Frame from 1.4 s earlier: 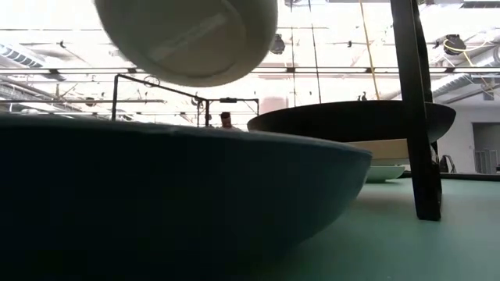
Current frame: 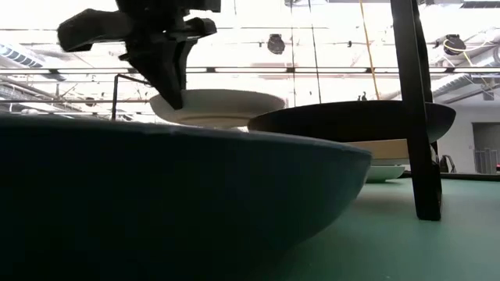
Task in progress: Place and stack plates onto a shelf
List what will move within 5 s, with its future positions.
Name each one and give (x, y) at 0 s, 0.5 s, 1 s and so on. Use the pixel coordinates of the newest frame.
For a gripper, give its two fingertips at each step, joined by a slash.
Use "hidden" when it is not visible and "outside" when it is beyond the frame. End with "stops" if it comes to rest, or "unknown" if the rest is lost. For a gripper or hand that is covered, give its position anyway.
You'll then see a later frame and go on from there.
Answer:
white plate: (217, 109) (216, 114) (207, 122) (202, 133) hidden hidden hidden hidden hidden hidden hidden
robot's left gripper: (181, 107)/(180, 108) (191, 114)/(191, 114) (183, 130)/(182, 130) (185, 135)/(183, 137) (192, 132)/(189, 135) (186, 136)/(179, 139) (188, 133)/(181, 135) (200, 106)/(188, 110) (205, 49)/(197, 37) outside outside

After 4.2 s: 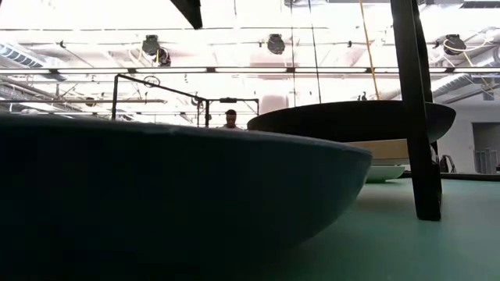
robot's left gripper: (196, 29)/(193, 11) outside outside outside outside outside outside (141, 2)/outside (141, 2)/outside (144, 0)/outside (150, 2)/outside
robot's right gripper: outside outside outside (342, 15)/(342, 15) (379, 17)/(379, 18) (448, 19)/(449, 29) outside outside outside outside outside

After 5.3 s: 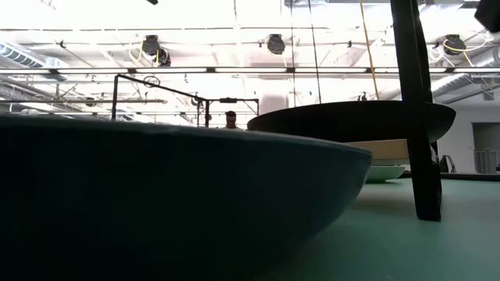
purple plate: hidden hidden hidden hidden hidden hidden hidden hidden (232, 9) (214, 33) (205, 62)
robot's left gripper: (156, 5)/outside (162, 6)/outside (162, 6)/outside (161, 6)/outside (161, 6)/outside (158, 2)/outside outside outside outside stops
robot's right gripper: outside outside outside outside outside outside outside outside (265, 33)/(265, 33) (257, 66)/(257, 66) (253, 89)/(253, 90)

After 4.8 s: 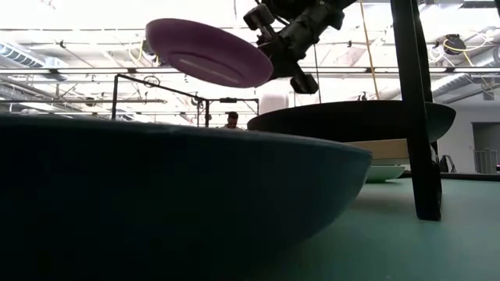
purple plate: (209, 53) (198, 77) (194, 97) (195, 115) (196, 120) (199, 126) (203, 131) stops
robot's left gripper: outside outside outside outside outside outside outside outside (117, 4)/outside (118, 64)/(114, 58) (108, 121)/(108, 121)
robot's right gripper: (255, 83)/(255, 83) (247, 100)/(248, 100) (249, 109)/(249, 110) (252, 127)/(253, 127) (254, 128)/(254, 129) (255, 129)/(255, 129) (254, 128)/(262, 134) (235, 95)/(243, 104) (250, 84)/(254, 89) (273, 64)/(278, 69) (275, 56)/(279, 62)

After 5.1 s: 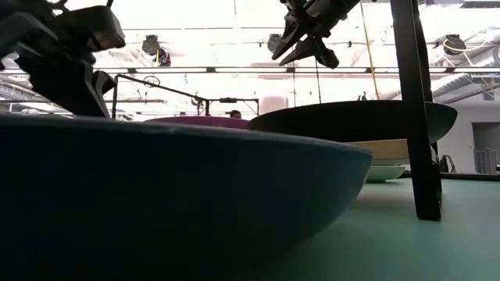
purple plate: (203, 130) (204, 130) (210, 131) stops
robot's left gripper: (111, 130)/(111, 129) (126, 142)/(126, 142) (141, 137)/(140, 137) (150, 129)/(150, 129) (130, 132)/(130, 132) (125, 80)/(125, 80) outside outside (148, 15)/(148, 15) (130, 43)/(133, 39) (109, 52)/(114, 49)
robot's right gripper: (275, 57)/(280, 62) (275, 56)/(279, 61) (274, 55)/(279, 61) (274, 55)/(279, 61) (284, 59)/(288, 64) (312, 72)/(317, 76) (334, 84)/(339, 86) (347, 114)/(352, 116) (343, 123)/(355, 127) (339, 128)/(352, 131) (342, 149)/(357, 152)

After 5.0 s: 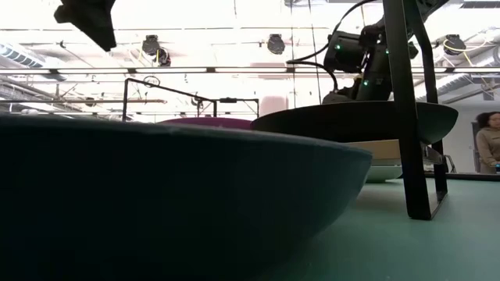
light green plate: (370, 173) (370, 173) (370, 173) (370, 173) (370, 173) (370, 173) (370, 173) (371, 172) (372, 171) (363, 157) (341, 100)
robot's left gripper: (109, 52)/(114, 49) (64, 70)/(67, 65) outside outside (54, 67)/(35, 34) (112, 113)/(105, 71) (98, 125)/(101, 78) (96, 118)/(100, 63) (88, 114)/(94, 52) (93, 111)/(100, 47) (79, 135)/(84, 87)
robot's right gripper: (342, 149)/(357, 152) (341, 147)/(356, 151) (343, 134)/(357, 140) (344, 123)/(359, 131) (342, 122)/(358, 130) (344, 118)/(357, 127) (353, 123)/(361, 130) (374, 162)/(373, 158) (377, 171)/(376, 168) (368, 158)/(368, 158) (336, 84)/(336, 84)

